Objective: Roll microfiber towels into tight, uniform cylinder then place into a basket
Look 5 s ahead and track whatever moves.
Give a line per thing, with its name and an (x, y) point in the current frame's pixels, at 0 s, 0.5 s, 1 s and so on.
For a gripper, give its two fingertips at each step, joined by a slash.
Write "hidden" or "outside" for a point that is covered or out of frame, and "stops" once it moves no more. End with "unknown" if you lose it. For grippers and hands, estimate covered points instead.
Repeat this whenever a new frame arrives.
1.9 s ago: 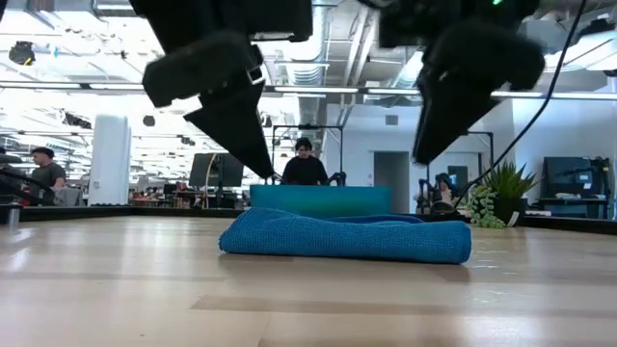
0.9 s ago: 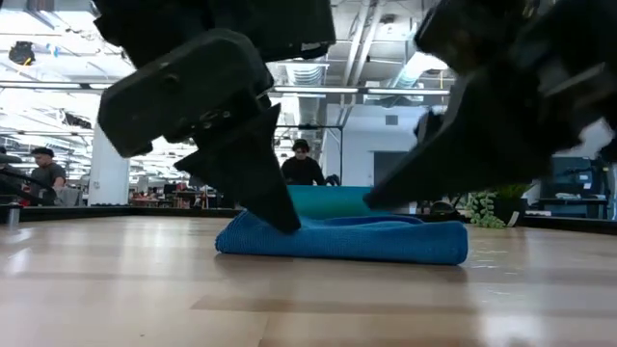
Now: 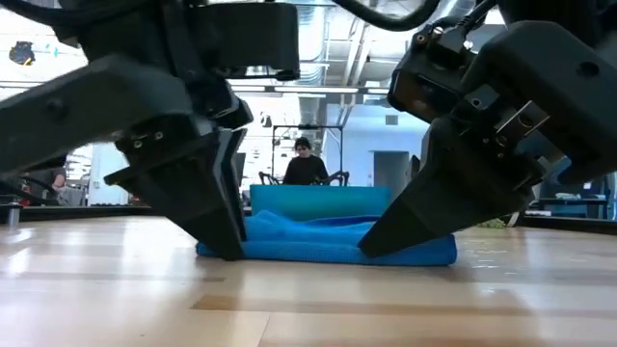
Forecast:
blue microfiber towel: (327, 240) (335, 240) (343, 240) (348, 240) (348, 240) (348, 240) (350, 240) (366, 245) (379, 250) (374, 250) (380, 251)
left gripper: (234, 259)/(244, 241) (232, 193)/(243, 177) (230, 127)/(242, 113) (234, 111)/(247, 98) (246, 172)/(262, 154) (243, 240)/(266, 213) (243, 257)/(268, 232) (209, 253)/(226, 234) (180, 247)/(189, 235) (201, 235)/(211, 226) (210, 209)/(224, 200)
right gripper: (368, 256)/(360, 247) outside outside outside (480, 100)/(431, 100) (453, 200)/(416, 184) (439, 256)/(414, 234) (472, 258)/(456, 239) (501, 252)/(492, 237) (478, 250)/(470, 238) (487, 257)/(477, 241)

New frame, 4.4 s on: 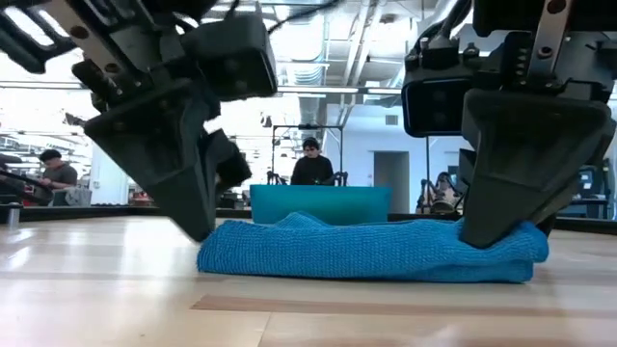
blue microfiber towel: (373, 250) (380, 251) (380, 251) (383, 252) (388, 251) (413, 253) (433, 253) (435, 252) (427, 252) (425, 255) (414, 250)
left gripper: (201, 242)/(210, 233) (202, 208)/(213, 199) (243, 210)/(267, 204) (224, 286)/(273, 245) (241, 266)/(258, 242) (231, 231)/(211, 242) (208, 246)/(214, 241) (246, 107)/(258, 95) (360, 191)/(369, 182) (357, 242)/(363, 237) (350, 241)/(355, 237)
right gripper: (475, 248)/(469, 237) (487, 257)/(477, 241) (487, 257)/(477, 241) (487, 257)/(477, 241) (517, 237)/(507, 226) (555, 253)/(545, 239) (574, 261)/(563, 247) (571, 263)/(561, 248) (552, 260)/(546, 247) (553, 247)/(545, 233) (555, 180)/(543, 166)

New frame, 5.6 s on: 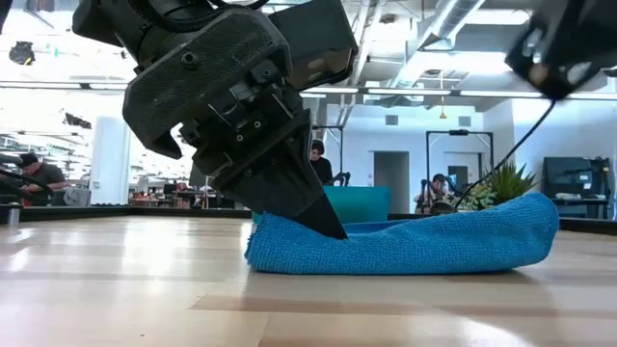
blue microfiber towel: (401, 243) (401, 243) (399, 244) (386, 243) (374, 240) stops
left gripper: (341, 240)/(346, 237) (341, 240)/(346, 237) (341, 240)/(346, 237) (329, 235)/(333, 232) (316, 218)/(323, 213) (308, 202)/(317, 196) (305, 214)/(313, 209) (308, 232)/(316, 228) (307, 237)/(316, 232) stops
right gripper: (558, 99)/(540, 85) (511, 159)/(499, 147) (521, 228)/(490, 227) (480, 239)/(464, 233) (448, 244)/(439, 236) (436, 242)/(425, 234) (433, 243)/(423, 234) (434, 243)/(424, 234) (439, 234)/(431, 227) (507, 109)/(488, 98) (483, 142)/(458, 130)

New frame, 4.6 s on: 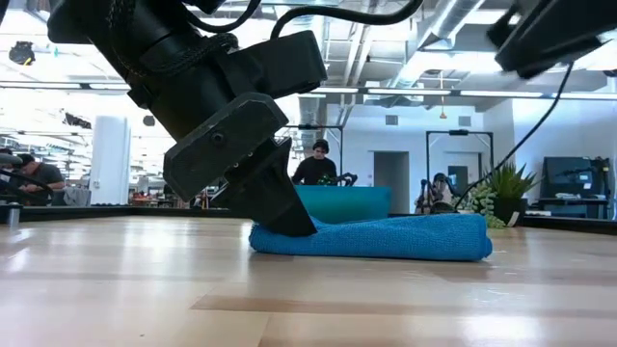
blue microfiber towel: (370, 238) (370, 238) (368, 238) (361, 238) (353, 234) (344, 230) (338, 230) (349, 232) (374, 237) (396, 240) (389, 231)
left gripper: (306, 237)/(315, 232) (306, 237)/(315, 232) (306, 237)/(315, 232) (305, 237)/(315, 232) (290, 208)/(298, 203) (259, 172)/(269, 164) (240, 178)/(261, 169) (232, 193)/(259, 181) (237, 245)/(252, 225) (227, 254)/(241, 237) (205, 196)/(215, 186)
right gripper: (524, 78)/(502, 67) (473, 158)/(447, 146) (478, 236)/(436, 207) (452, 259)/(426, 229) (421, 249)/(414, 233) (414, 245)/(408, 236) (419, 245)/(412, 236) (430, 244)/(423, 235) (460, 246)/(455, 234) (494, 246)/(486, 234) (483, 244)/(476, 233)

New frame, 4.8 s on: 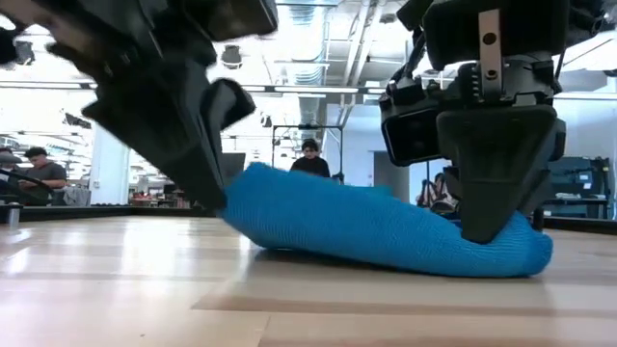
blue microfiber towel: (386, 228) (394, 236) (394, 236) (394, 236) (394, 236) (392, 241) (397, 241) stops
left gripper: (215, 215)/(227, 205) (191, 167)/(199, 157) (278, 95)/(290, 80) (328, 171)/(341, 157) (321, 195)/(333, 184) (302, 213)/(312, 209) (299, 229)/(308, 226) stops
right gripper: (478, 243)/(471, 232) (490, 246)/(483, 234) (489, 246)/(482, 234) (488, 246)/(481, 234) (488, 246)/(481, 234) (484, 245)/(477, 234) (475, 242)/(469, 232) (493, 190)/(484, 183) (511, 139)/(498, 134) (505, 143)/(478, 142) (483, 193)/(451, 191)

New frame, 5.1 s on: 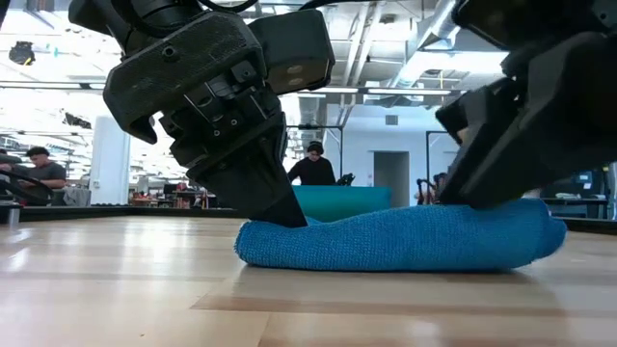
blue microfiber towel: (400, 239) (389, 241) (391, 238) (391, 241) (379, 237) (364, 236) (351, 236) (321, 233) (313, 231) stops
left gripper: (297, 228)/(307, 226) (297, 228)/(307, 226) (297, 228)/(307, 226) (297, 228)/(307, 226) (297, 228)/(307, 226) (296, 227)/(305, 223) (290, 226)/(298, 222) (246, 171)/(258, 163) (230, 171)/(256, 160) (230, 195)/(255, 180) (232, 212)/(255, 194)
right gripper: (476, 208)/(443, 203) (481, 248)/(461, 222) (469, 180)/(460, 174) (496, 232)/(478, 228) (462, 224)/(450, 217) (434, 227)/(425, 220) (416, 239)/(406, 231) (397, 239)/(380, 227) (383, 237)/(364, 223) stops

